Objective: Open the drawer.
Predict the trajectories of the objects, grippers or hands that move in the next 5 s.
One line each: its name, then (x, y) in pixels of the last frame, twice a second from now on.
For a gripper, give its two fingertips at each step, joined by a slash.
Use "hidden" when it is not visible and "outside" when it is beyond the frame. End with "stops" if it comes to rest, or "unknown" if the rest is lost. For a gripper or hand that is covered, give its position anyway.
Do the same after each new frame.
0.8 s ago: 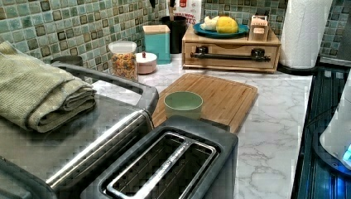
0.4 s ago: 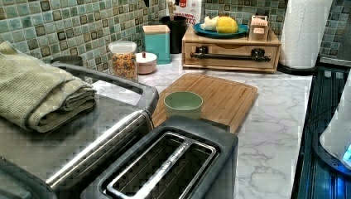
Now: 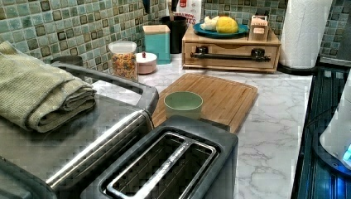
black robot gripper: (148, 14)/(174, 11) (173, 22)/(186, 14) (193, 30)/(198, 18) (205, 36)/(210, 22) (211, 41)/(216, 27) (215, 47)/(220, 32) (219, 54)/(223, 37) (222, 61)/(226, 44) (225, 70)/(228, 51) (227, 78)/(230, 57) (227, 78)/(231, 58)

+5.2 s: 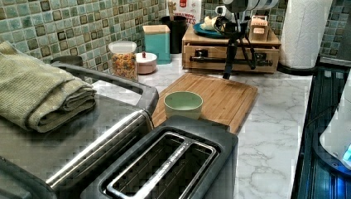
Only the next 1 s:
wooden drawer with black handle: (230, 57) (231, 61) (231, 67)
black robot gripper: (226, 79)/(230, 59) (222, 85)/(228, 65) (222, 96)/(228, 74)

